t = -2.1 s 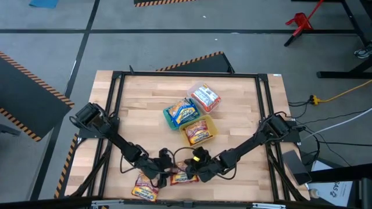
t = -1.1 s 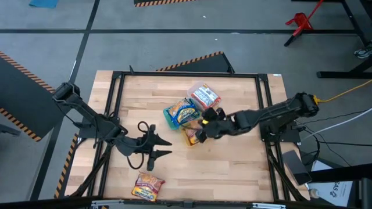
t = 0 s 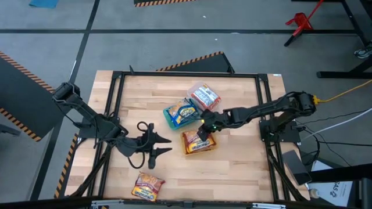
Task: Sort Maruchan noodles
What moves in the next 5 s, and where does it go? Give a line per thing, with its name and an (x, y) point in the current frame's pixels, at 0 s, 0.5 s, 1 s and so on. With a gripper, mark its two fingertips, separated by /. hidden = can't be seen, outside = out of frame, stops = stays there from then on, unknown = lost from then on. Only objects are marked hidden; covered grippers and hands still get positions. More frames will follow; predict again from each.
red and yellow noodle packet: (199, 141) (199, 141) (198, 141) (198, 141) (199, 139) (201, 134) (206, 131) (210, 132) stops
red and yellow noodle packet: (148, 186) (148, 186) (148, 186) (153, 189) (167, 167) (172, 162) (170, 164) stops
yellow plastic container: (199, 142) (199, 142) (198, 142) (198, 142) (199, 140) (201, 136) (204, 132) (208, 132) stops
robot's left gripper: (172, 142)/(172, 148) (163, 151)/(162, 157) (143, 182)/(142, 187) (145, 191)/(144, 197) (165, 165)/(166, 170) (166, 165)/(167, 171) (162, 169)/(163, 175) (163, 171)/(165, 176) (165, 170)/(166, 175) (163, 172)/(164, 178) (160, 172)/(161, 178)
robot's right gripper: (198, 129)/(199, 129) (197, 133)/(201, 127) (199, 143)/(202, 135) (199, 143)/(202, 134) (197, 157)/(198, 147) (192, 160)/(196, 152) (186, 154)/(191, 147) (185, 156)/(190, 150) (185, 158)/(189, 150) (186, 163)/(186, 152) (183, 165)/(187, 156)

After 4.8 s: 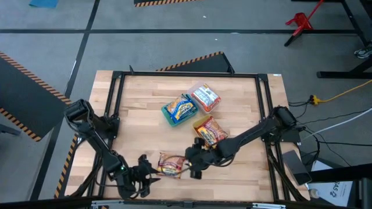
red and yellow noodle packet: (171, 165) (170, 165) (172, 165) (173, 164) (174, 163) (174, 163) (175, 163) (176, 162) (183, 156) (187, 151) (189, 148)
robot's left gripper: (160, 174)/(160, 180) (160, 172)/(161, 177) (162, 169)/(163, 174) (164, 168)/(165, 173) (165, 168)/(166, 174) (168, 167)/(170, 173) (173, 165)/(174, 171) (170, 168)/(171, 174) (169, 167)/(170, 173) (170, 165)/(170, 171) (170, 162)/(171, 168)
robot's right gripper: (186, 164)/(187, 153) (186, 168)/(187, 158) (186, 161)/(185, 151) (186, 165)/(185, 155) (185, 162)/(185, 157) (185, 159)/(185, 159) (184, 156)/(184, 156) (184, 156)/(184, 156) (191, 150)/(191, 150) (200, 137)/(200, 137) (201, 142)/(202, 140)

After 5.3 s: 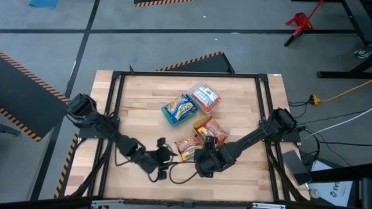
robot's left gripper: (178, 156)/(178, 162) (182, 153)/(182, 159) (182, 151)/(182, 156) (178, 149)/(178, 154) (174, 145)/(174, 150) (174, 154)/(174, 159) (171, 159)/(171, 164) (170, 154)/(172, 159) (170, 151)/(171, 154) (170, 150)/(171, 153) (173, 155)/(175, 156)
robot's right gripper: (201, 158)/(202, 149) (213, 160)/(216, 150) (213, 154)/(216, 144) (200, 157)/(204, 147) (195, 157)/(199, 147) (193, 166)/(195, 156) (193, 171)/(194, 160) (199, 163)/(205, 155) (193, 160)/(201, 155) (191, 158)/(199, 154) (191, 157)/(198, 153)

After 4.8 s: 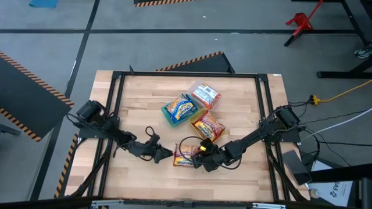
red and yellow noodle packet: (187, 155) (187, 155) (186, 156) (184, 158) (190, 149) (204, 131) (209, 122) (208, 124) (208, 128) stops
robot's left gripper: (173, 153)/(173, 155) (177, 156)/(179, 158) (179, 157)/(181, 158) (182, 158)/(183, 159) (185, 155)/(185, 156) (184, 139)/(182, 140) (181, 134)/(179, 136) (181, 135)/(180, 137) (181, 136)/(179, 138) (180, 139)/(177, 142) (157, 112)/(151, 115)
robot's right gripper: (191, 157)/(198, 153) (189, 156)/(196, 152) (189, 156)/(192, 155) (188, 157)/(188, 157) (192, 149)/(192, 149) (205, 128)/(205, 128) (213, 120)/(213, 120) (214, 124)/(214, 124) (214, 133)/(218, 132) (215, 129)/(221, 126) (241, 94)/(246, 86)

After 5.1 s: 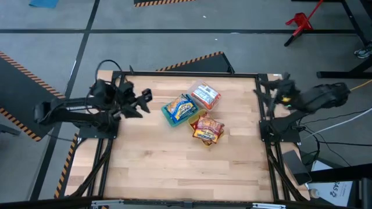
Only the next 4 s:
robot's left gripper: (150, 111)/(143, 115) (149, 114)/(145, 118) (151, 132)/(146, 137) (148, 136)/(143, 140) stops
robot's right gripper: (249, 91)/(254, 83) (248, 105)/(249, 99) (235, 117)/(236, 111) stops

